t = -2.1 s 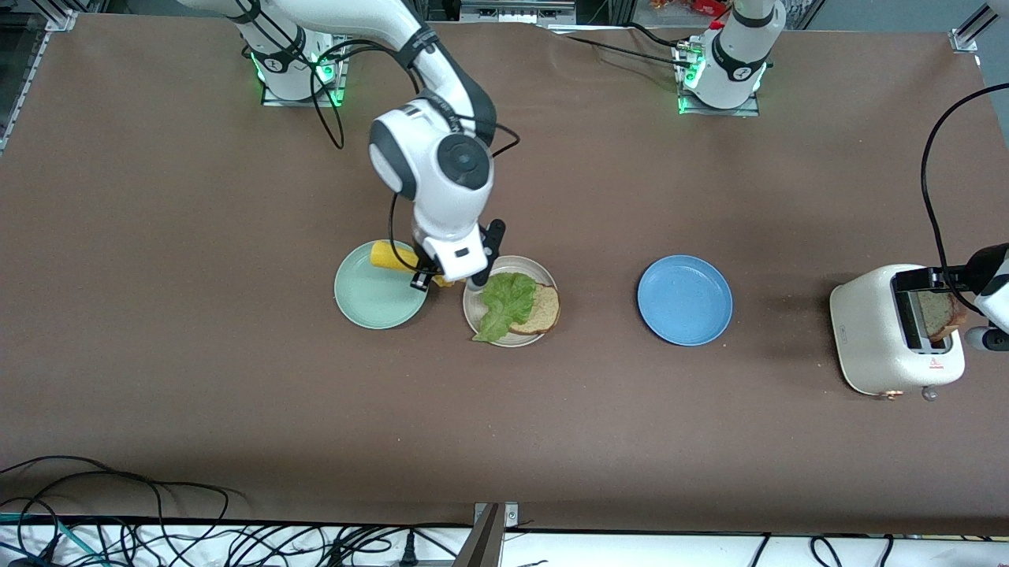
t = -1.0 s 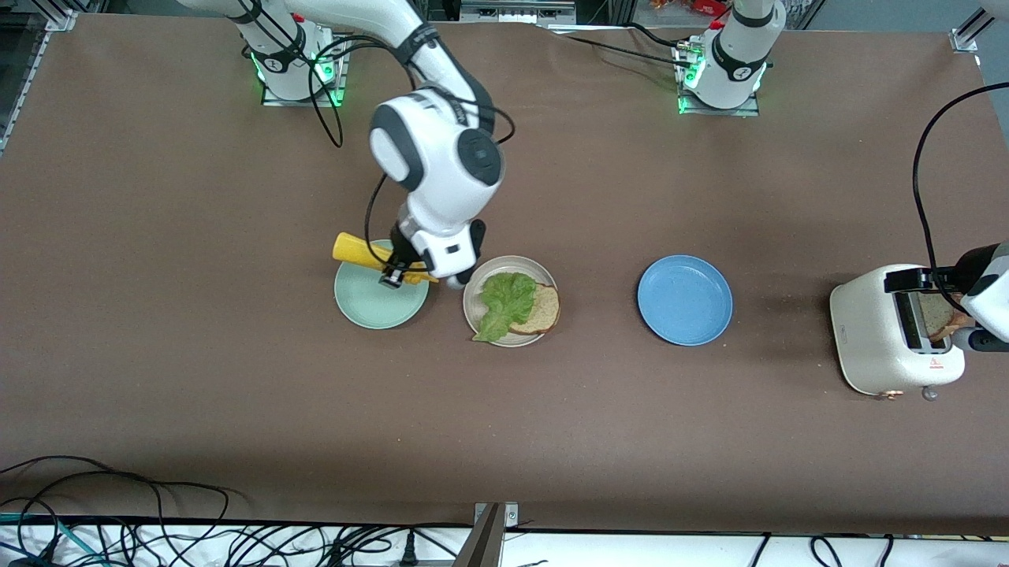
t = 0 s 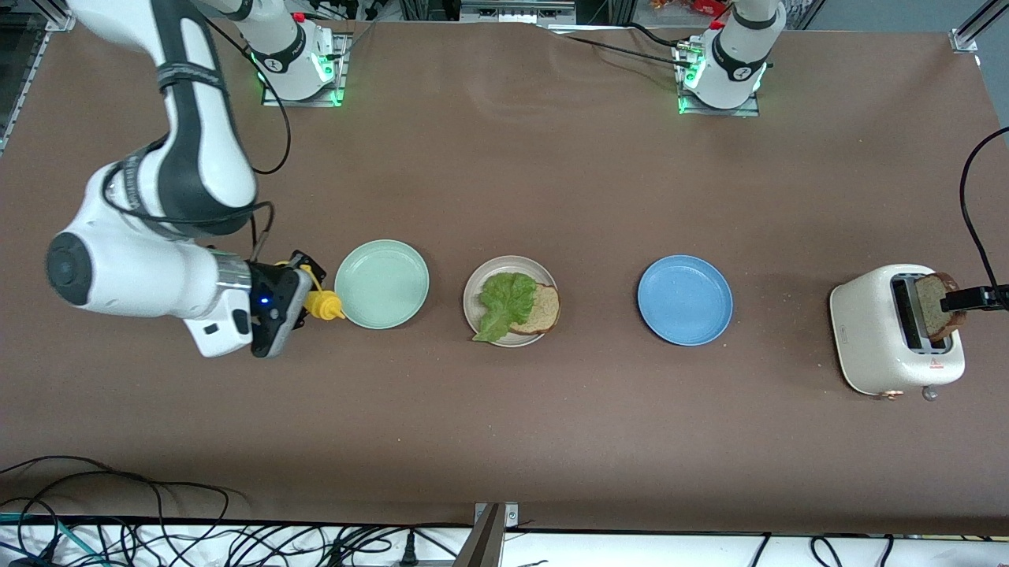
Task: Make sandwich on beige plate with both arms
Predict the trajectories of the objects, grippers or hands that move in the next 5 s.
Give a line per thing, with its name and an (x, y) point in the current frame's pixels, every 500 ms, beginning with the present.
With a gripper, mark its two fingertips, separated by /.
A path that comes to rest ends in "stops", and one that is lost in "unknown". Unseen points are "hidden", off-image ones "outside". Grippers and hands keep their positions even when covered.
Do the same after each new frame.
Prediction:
yellow mustard bottle: (317, 299) (283, 295) (267, 287) (280, 277) (293, 273) stops
toasted bread slice: (938, 306) (938, 306) (938, 306) (937, 307) (940, 308) (944, 306) (943, 300) (842, 289) (728, 276) (637, 269) (583, 277)
robot's left gripper: (943, 303)/(1001, 300) (920, 312)/(974, 310) (913, 301)/(954, 300) (934, 299)/(953, 300) (938, 301)/(945, 302) (969, 297)/(975, 298) (971, 287)/(977, 289) (868, 277)/(872, 279) (743, 274)/(746, 276) (641, 264)/(644, 265) (556, 279)/(558, 280)
robot's right gripper: (324, 302)/(328, 294) (291, 304)/(292, 295) (286, 289)/(285, 281) (301, 279)/(300, 272) (316, 274)/(316, 263) (293, 291)/(296, 252) (253, 291)/(255, 250) (201, 296)/(200, 252) (155, 298)/(160, 251) (84, 268)/(113, 224) (52, 240)/(105, 214)

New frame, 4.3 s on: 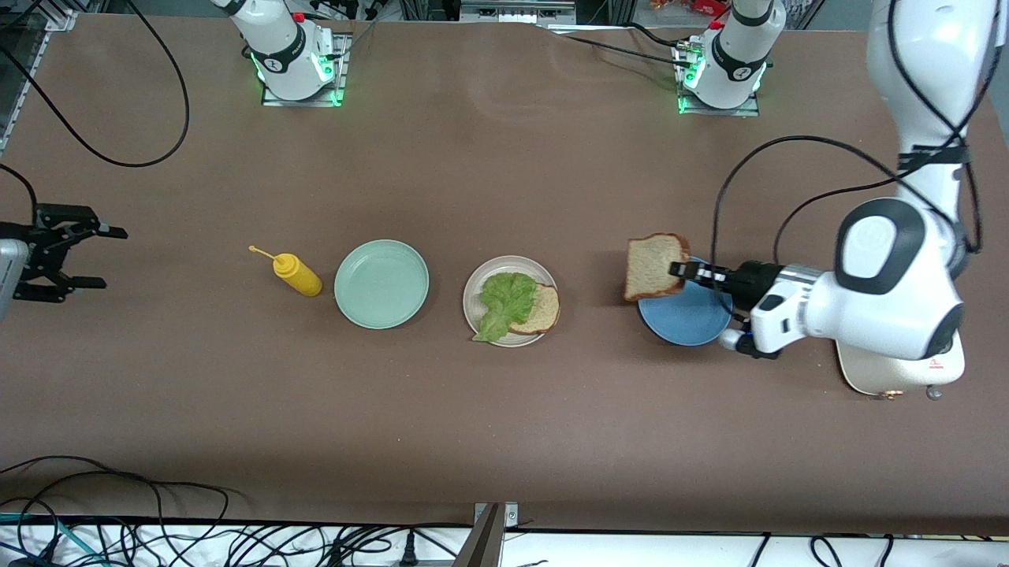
toasted bread slice: (656, 266) (601, 274) (547, 283) (509, 289) (506, 293) (506, 293) (513, 296) (521, 303) stops
robot's left gripper: (673, 269)/(676, 270) (585, 273)/(588, 274) (530, 284)/(533, 284) (516, 291)/(519, 291) (513, 295)/(516, 295) (514, 296)/(518, 296) (516, 303)/(533, 302) (534, 318)/(566, 315) (548, 324)/(580, 322) (601, 331)/(639, 333) (682, 323)/(727, 326)
robot's right gripper: (107, 281)/(127, 235) (54, 248)/(98, 212) (79, 229)/(140, 223) (71, 201)/(130, 202) (57, 198)/(115, 201) (53, 210)/(113, 213) (58, 206)/(117, 209) stops

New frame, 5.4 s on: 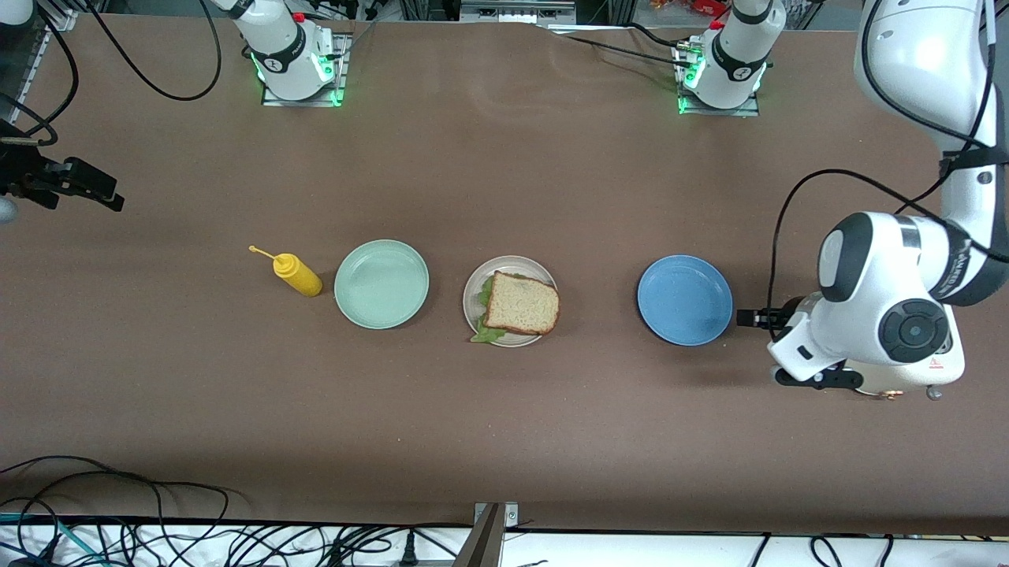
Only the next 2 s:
robot's left gripper: (744, 317)/(794, 318) (786, 296)/(841, 299) (824, 233)/(886, 235) (846, 186)/(909, 186) (853, 193)/(917, 193)

